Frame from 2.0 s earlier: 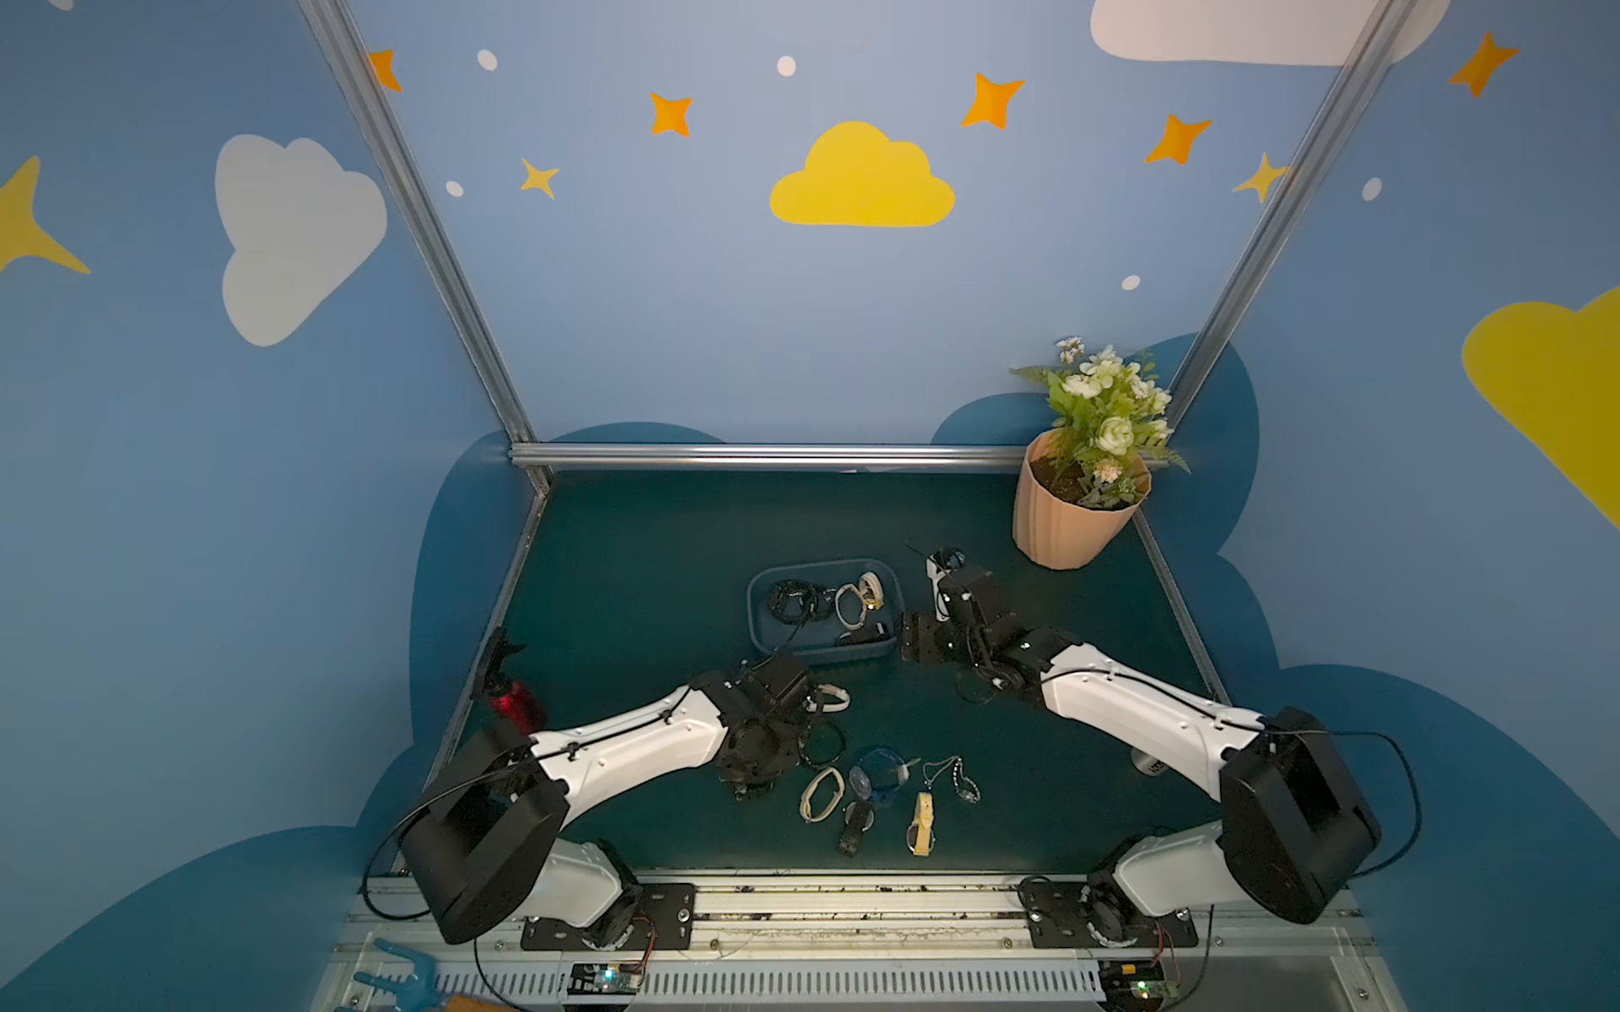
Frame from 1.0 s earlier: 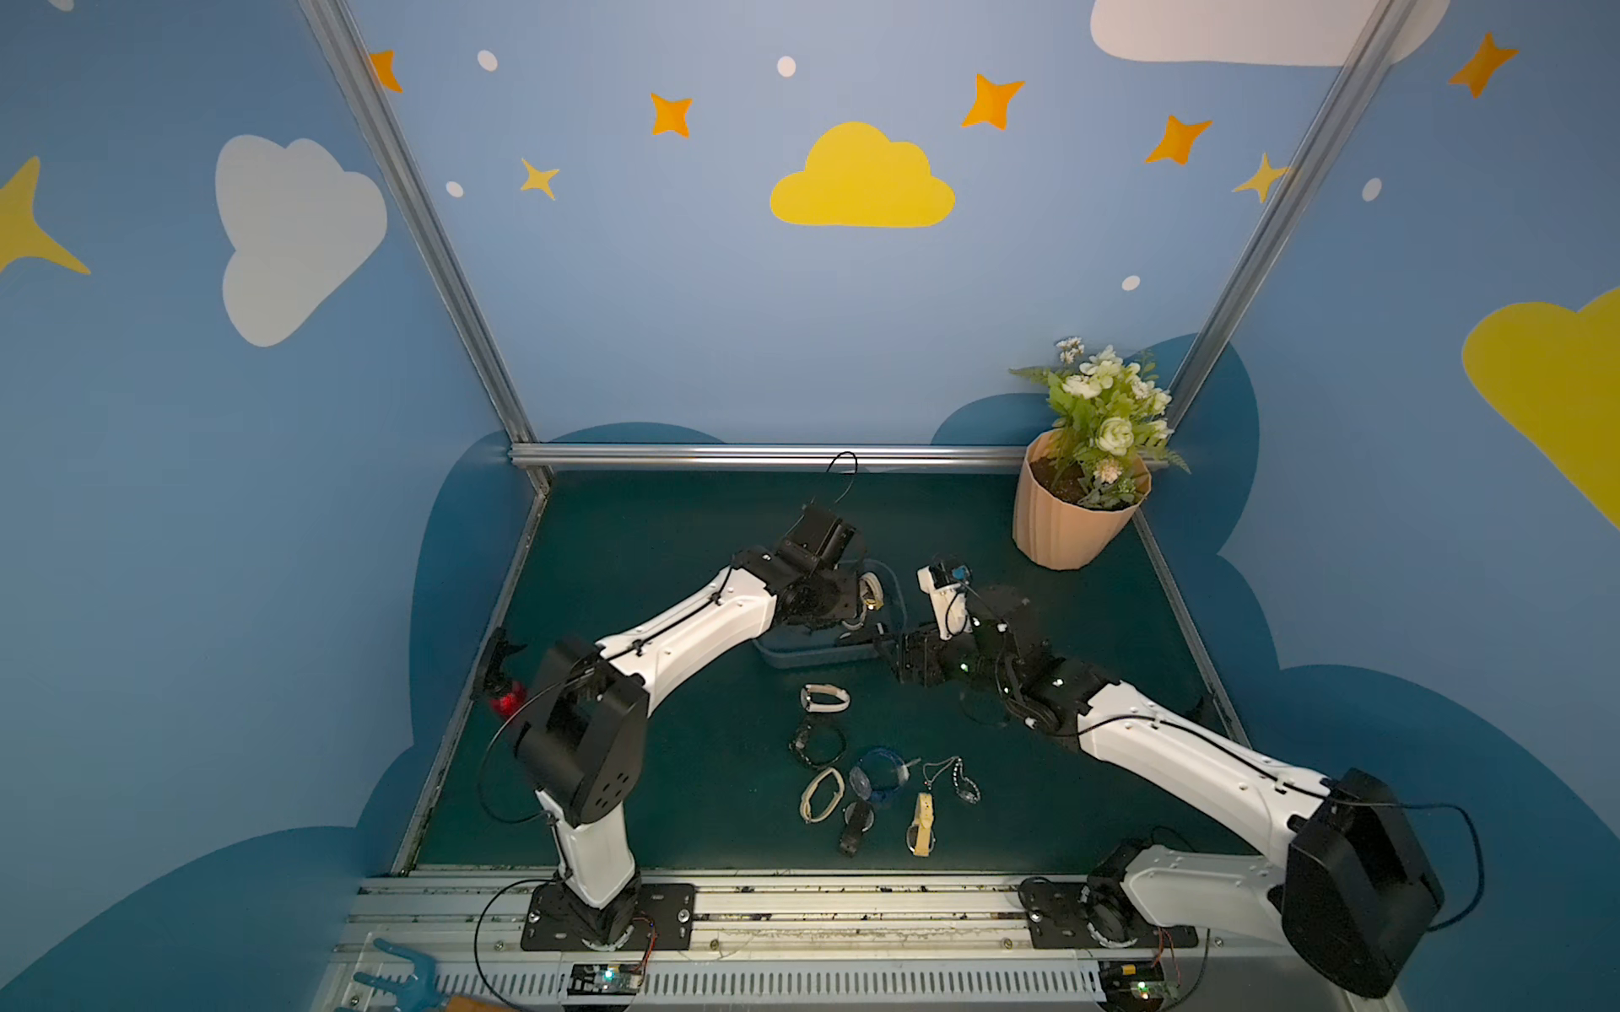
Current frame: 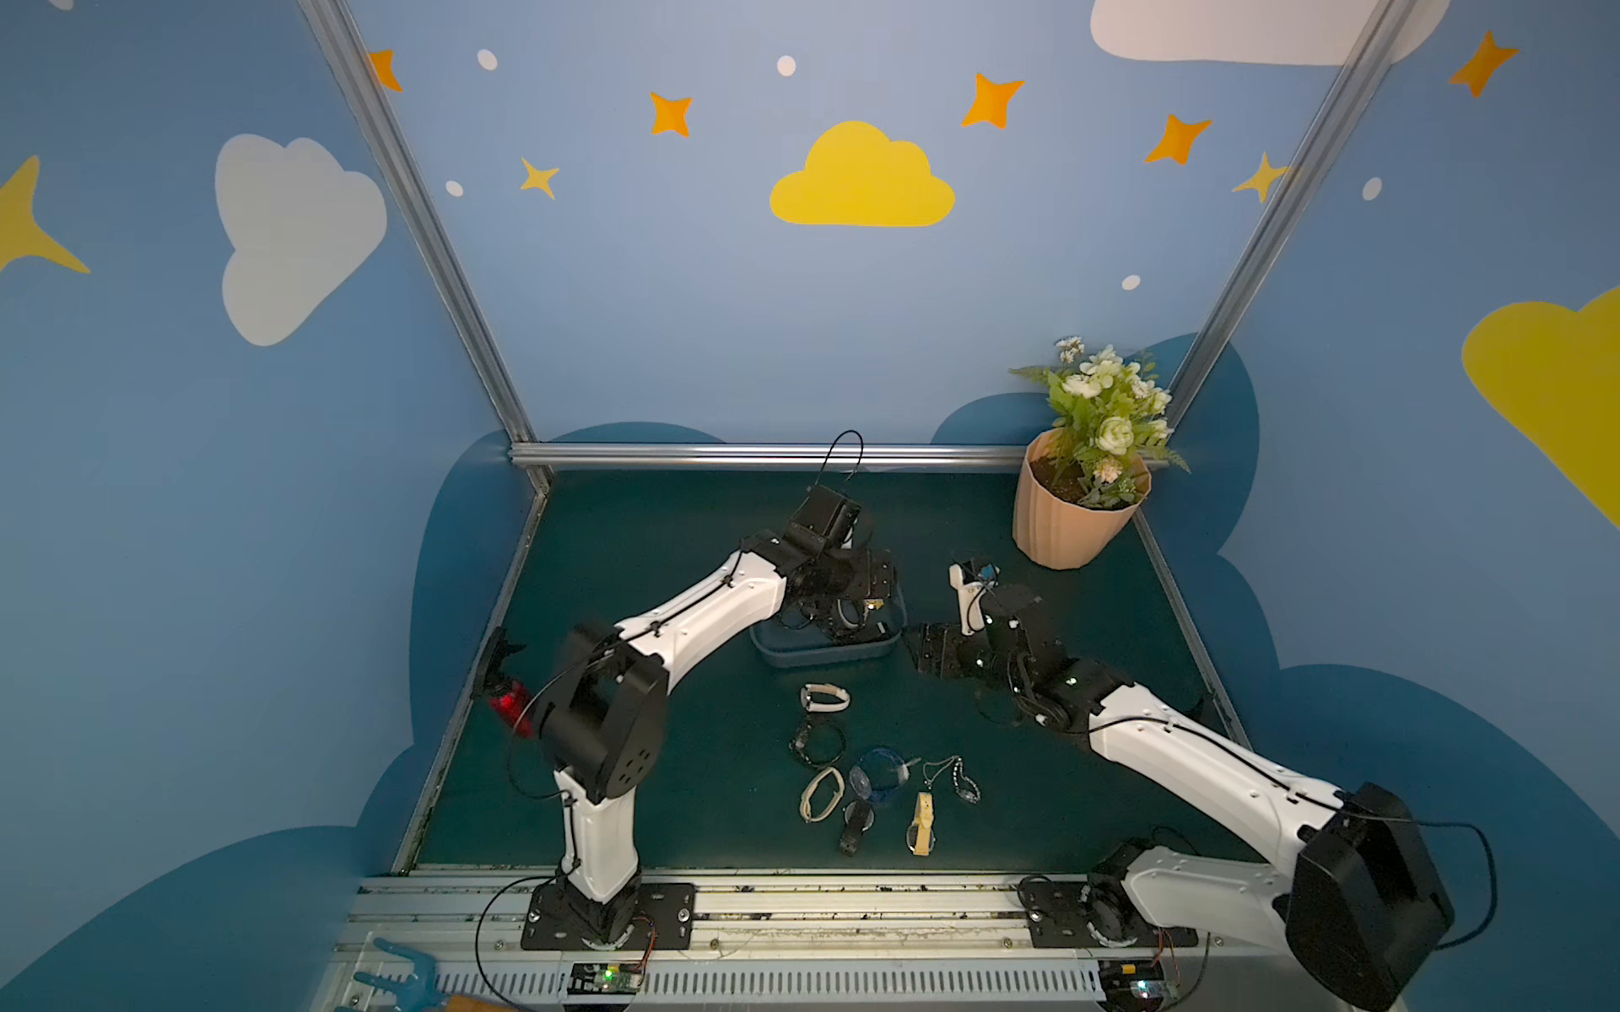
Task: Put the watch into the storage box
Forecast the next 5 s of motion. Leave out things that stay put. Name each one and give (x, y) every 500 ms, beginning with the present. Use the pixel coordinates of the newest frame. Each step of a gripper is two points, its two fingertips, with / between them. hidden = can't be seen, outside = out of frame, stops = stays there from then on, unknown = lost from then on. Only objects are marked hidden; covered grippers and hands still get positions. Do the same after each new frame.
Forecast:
left gripper: (883, 597)/(894, 569) (830, 650)/(830, 610) (834, 667)/(834, 629) (835, 675)/(837, 637) stops
right gripper: (911, 668)/(911, 630) (924, 673)/(924, 632) (945, 728)/(945, 689) (952, 763)/(952, 732) (947, 773)/(950, 757) (939, 758)/(943, 747) (930, 715)/(931, 702) (917, 650)/(917, 636) (893, 612)/(893, 599) (872, 607)/(871, 590) (868, 607)/(866, 580)

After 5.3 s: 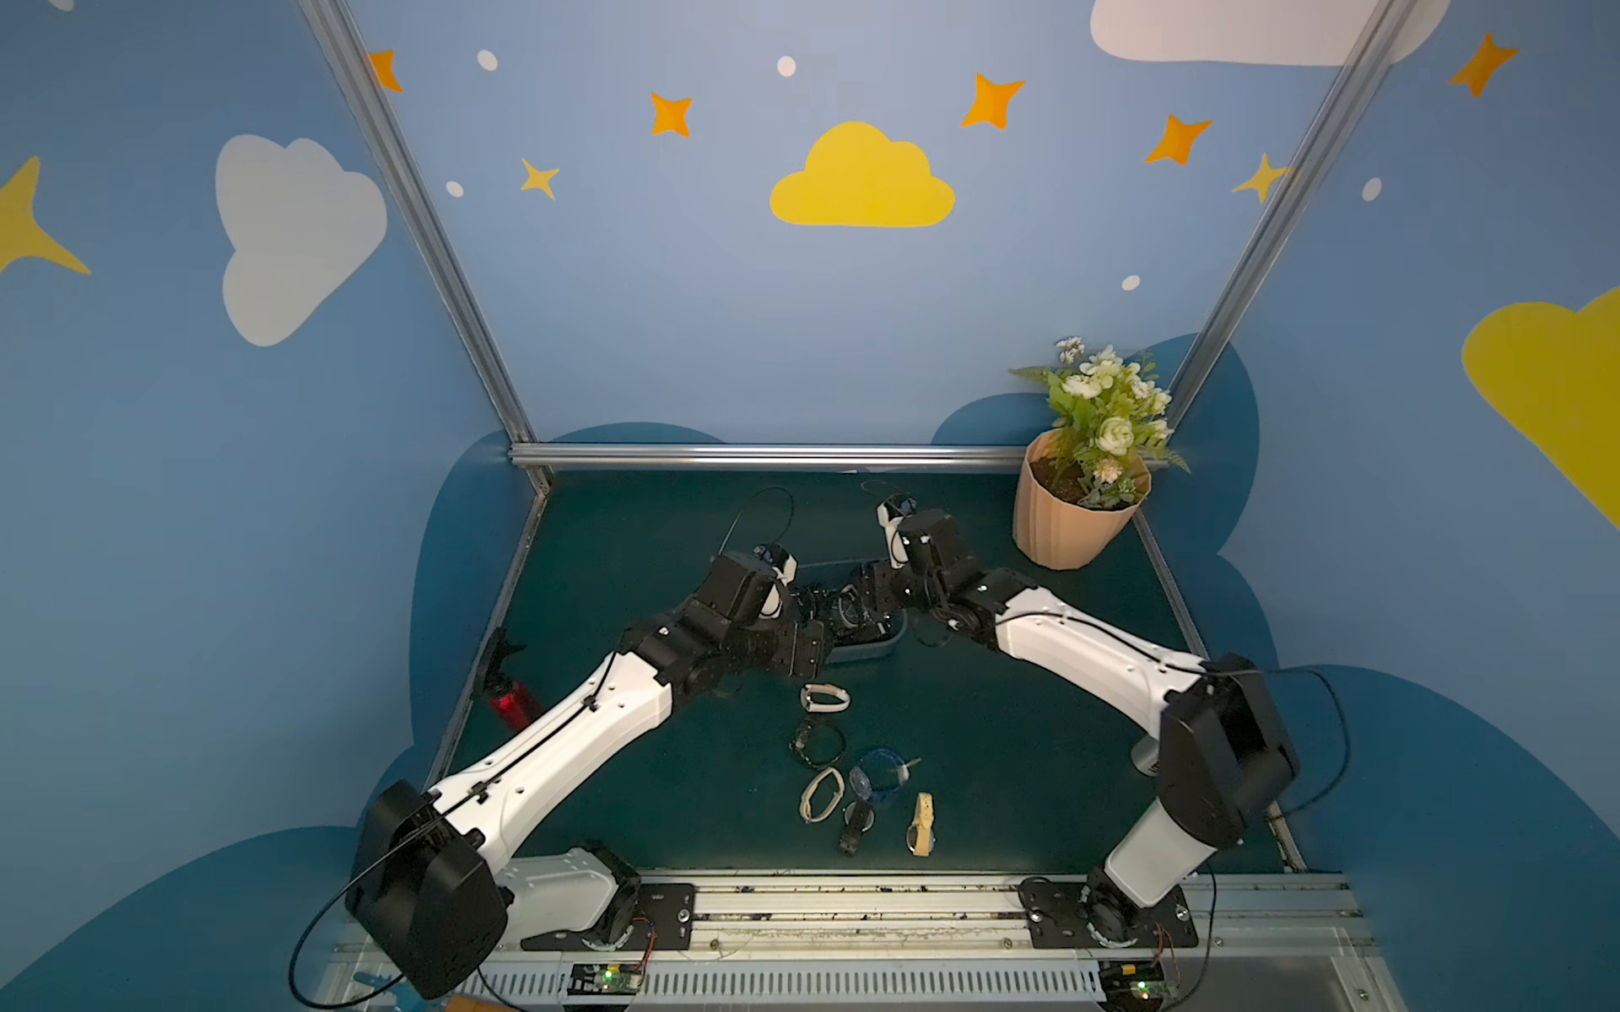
white watch: (825, 698) (825, 698) (825, 698) (825, 698) (824, 699) (818, 697) (807, 686) hidden hidden (807, 632) (807, 635)
left gripper: (823, 673)/(825, 632) (826, 670)/(832, 634) (830, 706)/(861, 698) (835, 707)/(864, 703) (838, 708)/(861, 706) (834, 703)/(846, 701) (822, 687)/(834, 684) (816, 658)/(828, 653) (819, 630)/(832, 623) (818, 629)/(834, 620) (817, 636)/(830, 610)
right gripper: (866, 607)/(863, 574) (912, 657)/(912, 619) (914, 653)/(914, 612) (921, 665)/(921, 623) stops

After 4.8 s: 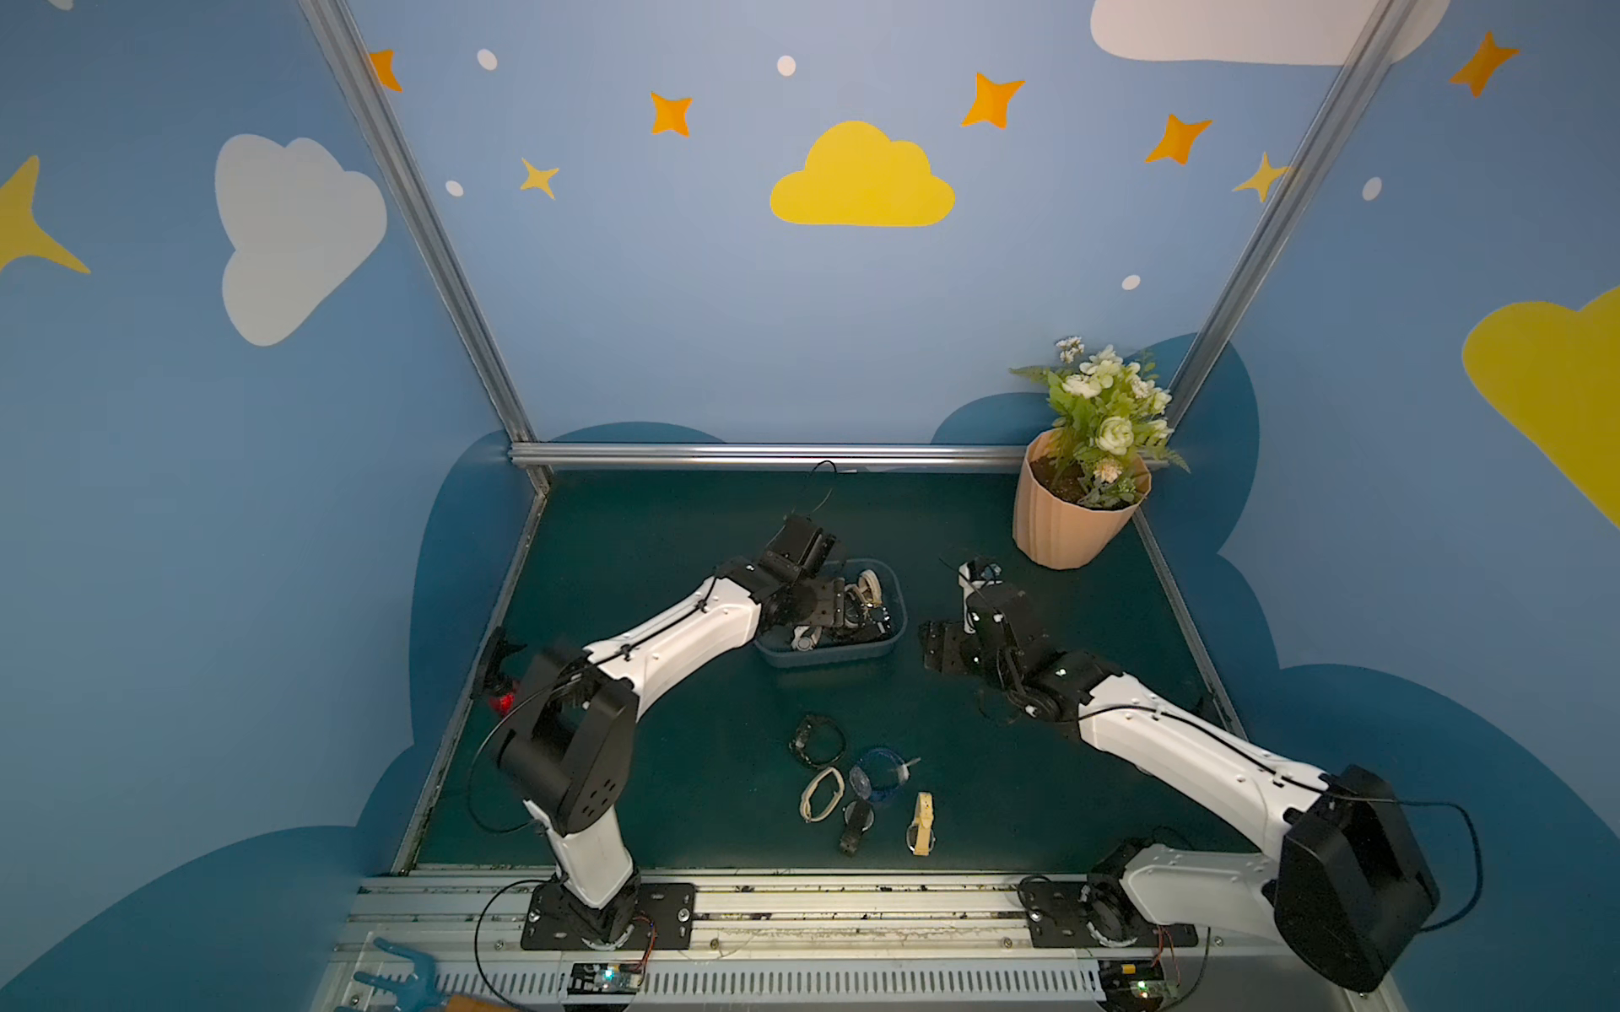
beige watch: (921, 825) (921, 825) (921, 825) (921, 825) (922, 826) (927, 798) (934, 723) (916, 623) (895, 596) (879, 599) (873, 598)
left gripper: (820, 627)/(840, 610) (810, 653)/(810, 610) (805, 670)/(807, 630) stops
right gripper: (921, 668)/(921, 627) (921, 665)/(921, 622) (914, 726)/(914, 681) (919, 820)/(914, 777) (919, 820)/(915, 790) (923, 792)/(921, 777) (935, 731)/(934, 715) (916, 633)/(916, 618) (891, 606)/(890, 590) (873, 609)/(871, 592) (881, 591)/(877, 562)

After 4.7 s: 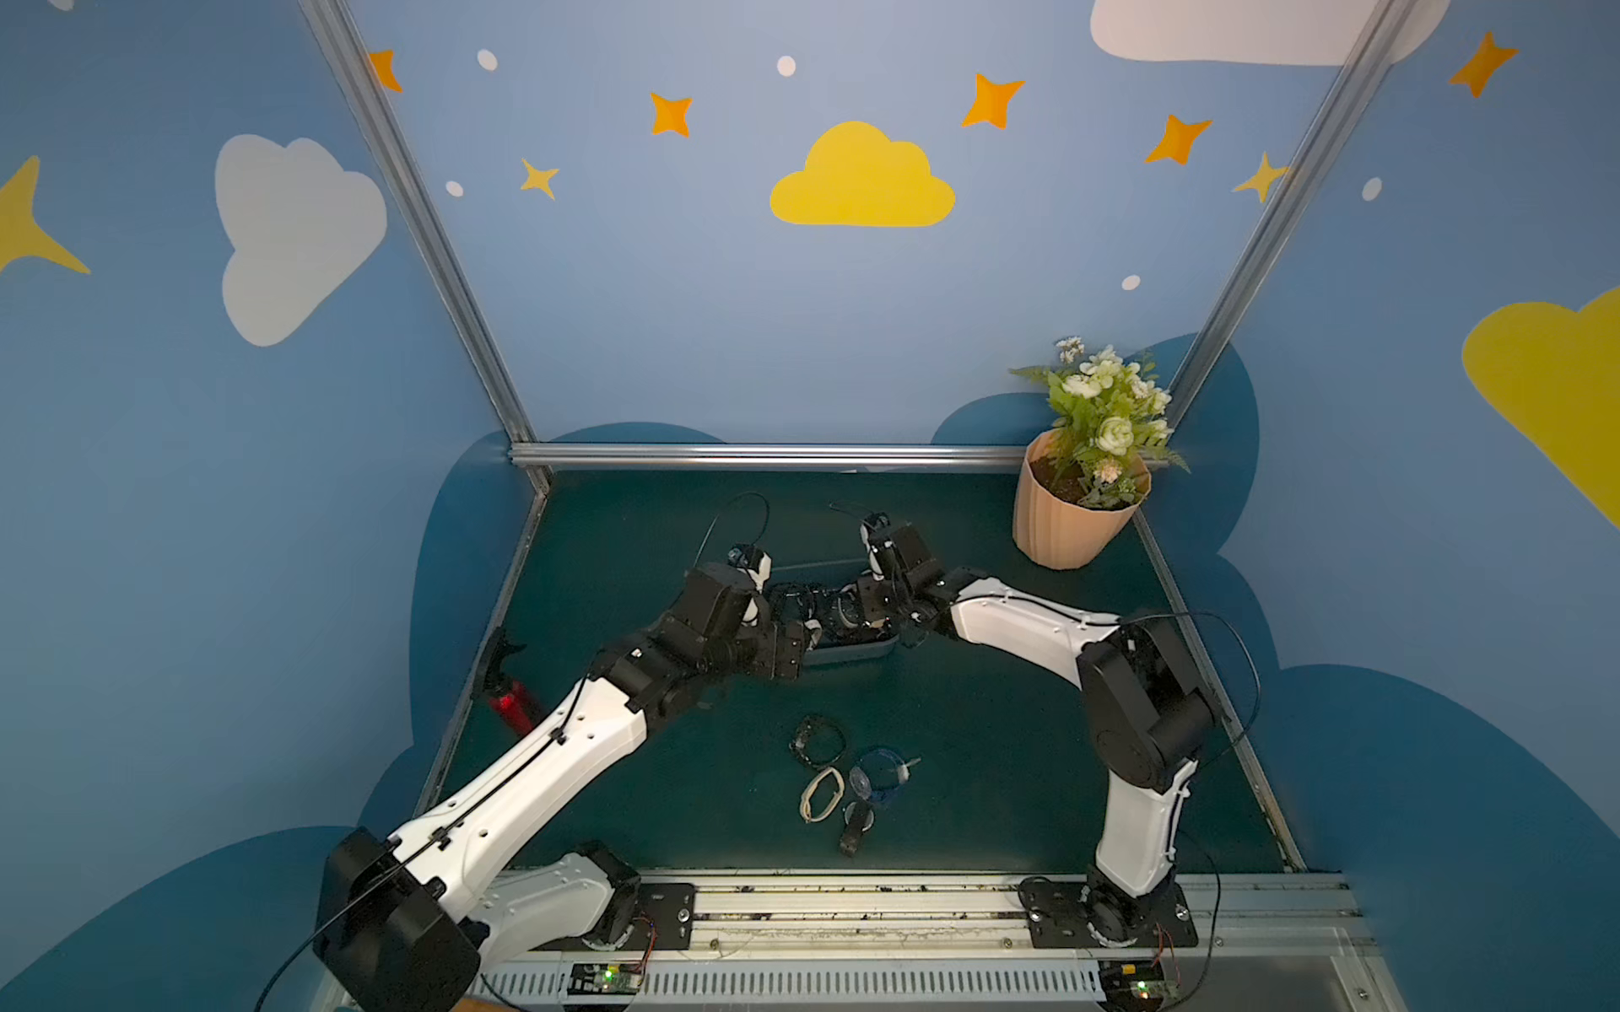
cream looped watch: (823, 794) (823, 794) (823, 794) (823, 794) hidden hidden hidden hidden (828, 675) (844, 623) (852, 619)
left gripper: (797, 678)/(805, 635) (800, 678)/(805, 635) (816, 683)/(819, 640) (820, 771)/(840, 741) (830, 825)/(854, 802) (834, 829)/(854, 815) (834, 824)/(848, 814) (827, 793)/(839, 783) (816, 699)/(827, 689) (831, 646)/(844, 636) (840, 636)/(856, 622)
right gripper: (866, 610)/(863, 592) (892, 579)/(887, 542) (919, 636)/(917, 598) (921, 640)/(919, 600) (928, 655)/(926, 613) stops

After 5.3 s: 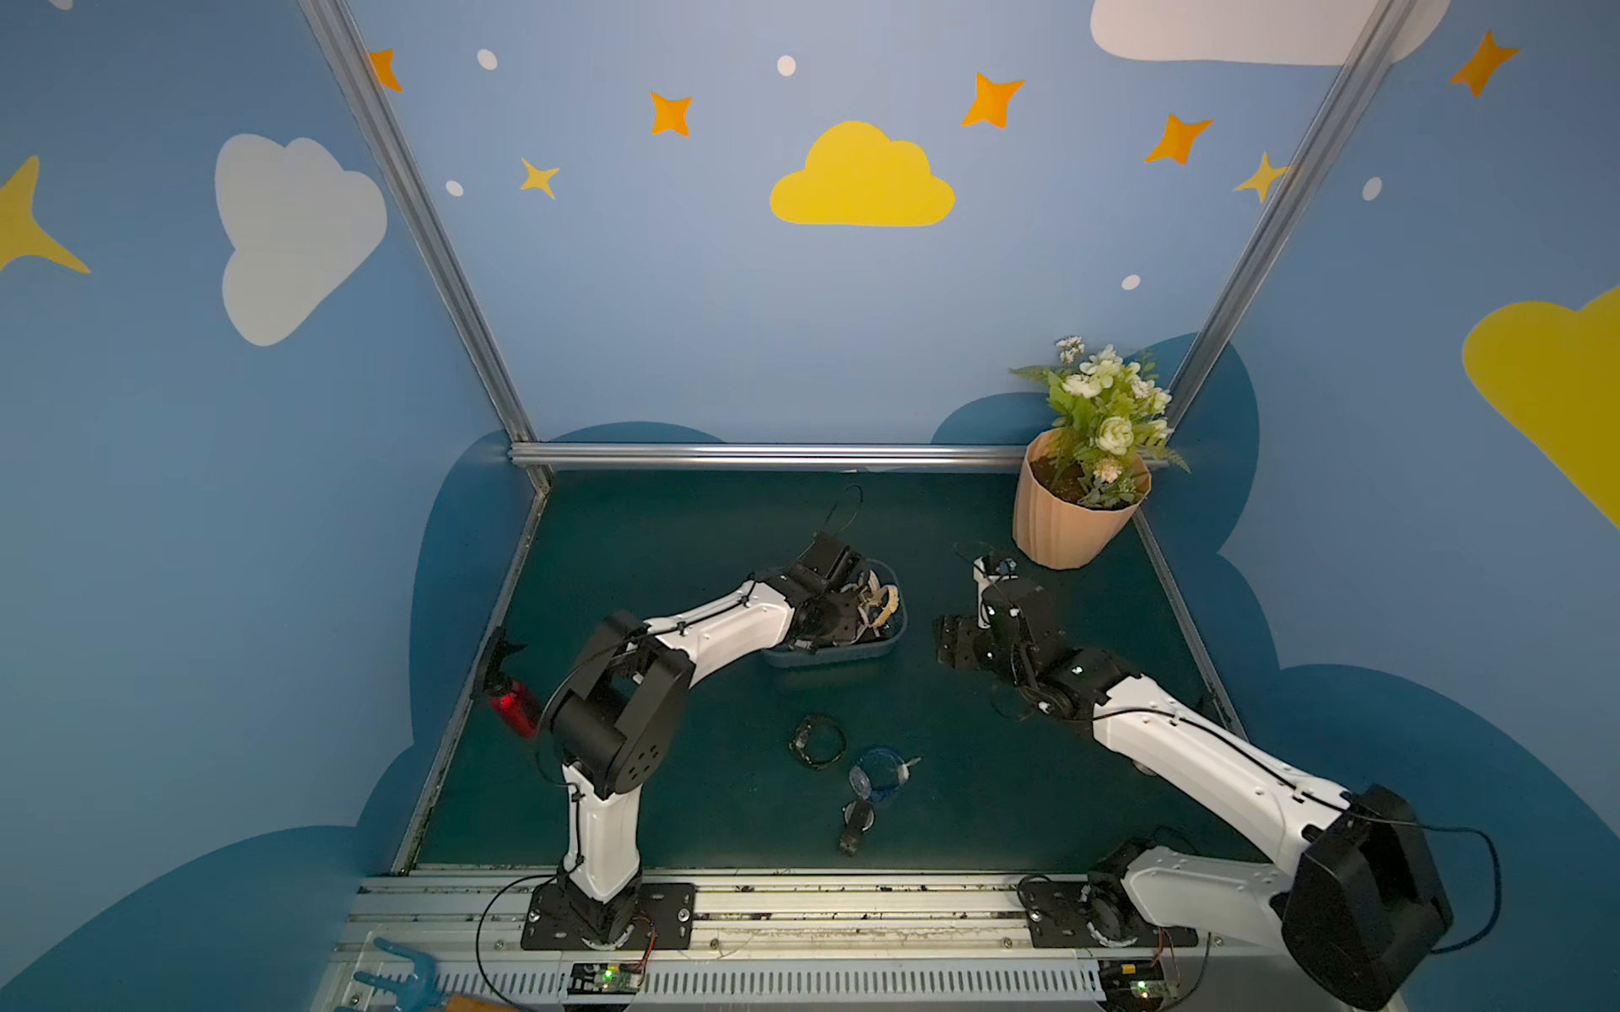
blue watch: (881, 772) (881, 772) (881, 772) (881, 772) (880, 772) (879, 766) (880, 706) (874, 597) (854, 595) stops
left gripper: (840, 640)/(861, 622) (837, 635)/(850, 602) (820, 665)/(820, 627) (818, 665)/(818, 627) (815, 665)/(813, 626) (811, 663)/(806, 623) (802, 668)/(797, 628) (791, 681)/(785, 640) stops
right gripper: (937, 663)/(934, 620) (930, 657)/(928, 614) (918, 670)/(918, 628) (904, 744)/(899, 706) (891, 789)/(886, 760) (892, 780)/(889, 765) (895, 727)/(893, 711) (887, 614)/(884, 599) (865, 598)/(862, 583) (859, 588)/(852, 561) (874, 611)/(867, 578)

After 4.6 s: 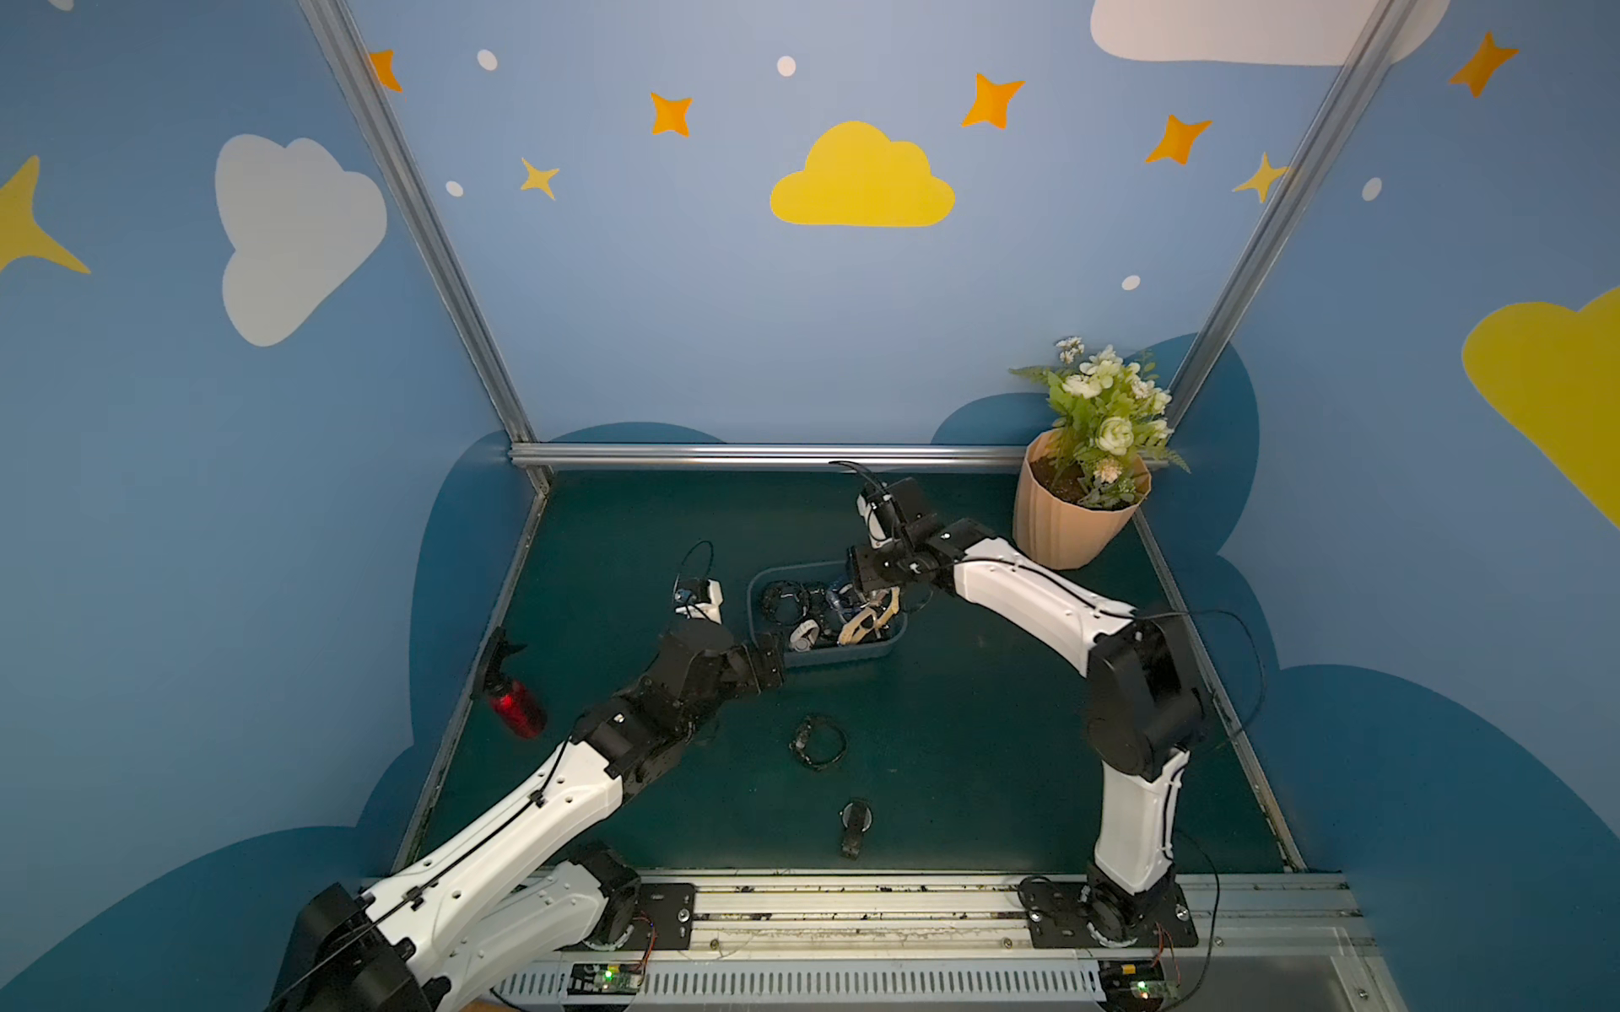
black looped watch: (818, 741) (818, 741) (818, 741) (818, 741) hidden hidden (816, 732) (806, 690) (794, 640) (790, 610) (789, 610)
left gripper: (780, 683)/(772, 643) (791, 683)/(786, 643) (802, 683)/(800, 643) (828, 772)/(847, 740) (836, 784)/(865, 765) (833, 777)/(858, 771) (827, 754)/(841, 750) (813, 710)/(825, 702) (799, 655)/(809, 645) (796, 617)/(808, 607) (800, 608)/(814, 591)
right gripper: (858, 587)/(850, 557) (878, 617)/(871, 583) (899, 648)/(891, 610) (910, 654)/(910, 612) stops

